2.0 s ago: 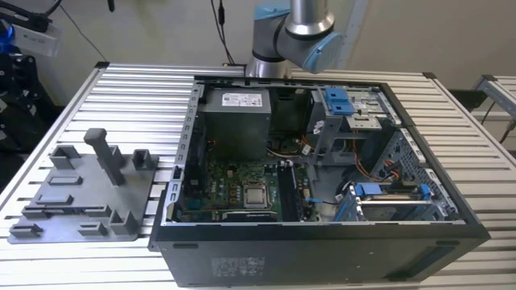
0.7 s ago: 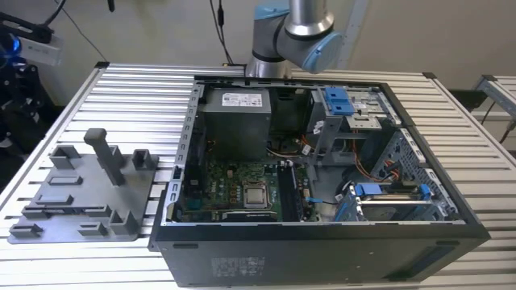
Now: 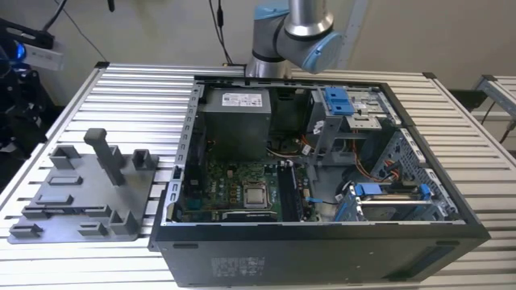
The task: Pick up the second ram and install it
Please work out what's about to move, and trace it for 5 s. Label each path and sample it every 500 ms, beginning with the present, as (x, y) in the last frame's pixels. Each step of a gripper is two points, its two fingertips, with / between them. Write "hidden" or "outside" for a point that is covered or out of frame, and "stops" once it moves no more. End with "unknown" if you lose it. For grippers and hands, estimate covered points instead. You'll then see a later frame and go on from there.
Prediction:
gripper: (40, 145)/(26, 161) (41, 146)/(27, 162) (43, 149)/(29, 165) (44, 151)/(31, 167) (46, 153)/(33, 169) (48, 155)/(35, 171) (49, 157)/(37, 173) (50, 159)/(38, 175) stops

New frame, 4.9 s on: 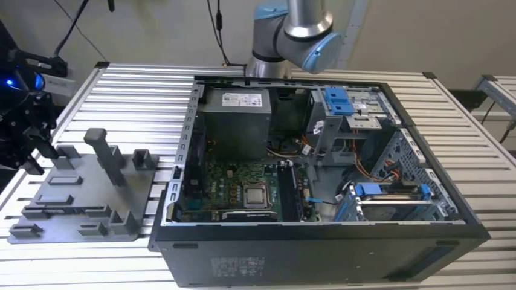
gripper: (52, 160)/(39, 176) (53, 162)/(40, 177) (54, 163)/(42, 178) (55, 164)/(43, 180) (56, 165)/(44, 181) (57, 167)/(45, 182) (58, 168)/(46, 184) (59, 169)/(47, 185) (60, 171)/(48, 186) stops

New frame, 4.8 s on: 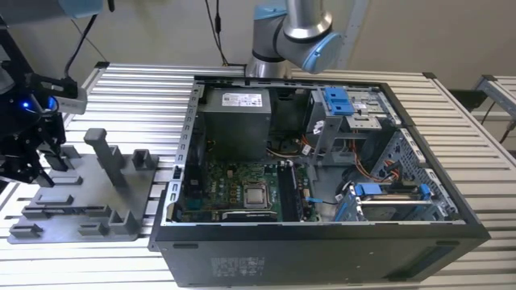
gripper: (62, 173)/(50, 188) (63, 174)/(52, 190) (64, 176)/(54, 192) (66, 179)/(55, 194) (66, 182)/(55, 197) (66, 184)/(55, 200) (65, 187)/(55, 203) (66, 189)/(55, 205) (66, 191)/(55, 206) stops

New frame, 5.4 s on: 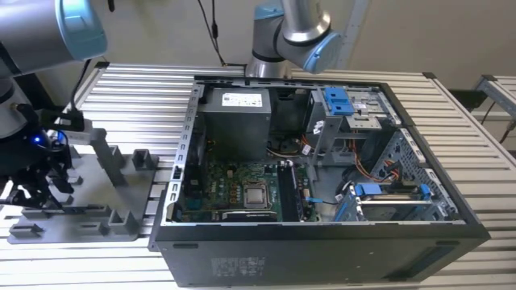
gripper: (68, 195)/(58, 210) (68, 196)/(59, 212) (68, 199)/(59, 215) (68, 202)/(59, 218) (68, 204)/(59, 220) (68, 205)/(59, 221) (68, 205)/(59, 221) (66, 209)/(62, 217) stops

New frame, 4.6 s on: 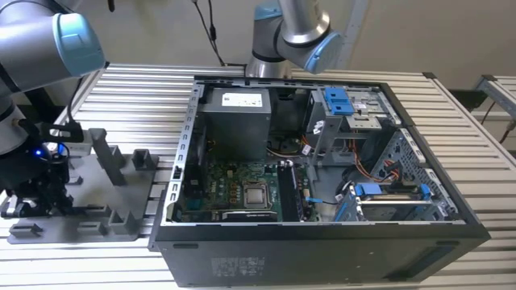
gripper: (67, 209)/(62, 217) (67, 209)/(62, 217) (66, 211)/(63, 215) (65, 212)/(64, 214) (65, 211)/(64, 213) (64, 210)/(63, 212) (63, 209)/(61, 211) (61, 208)/(60, 210) (60, 207)/(59, 209) stops

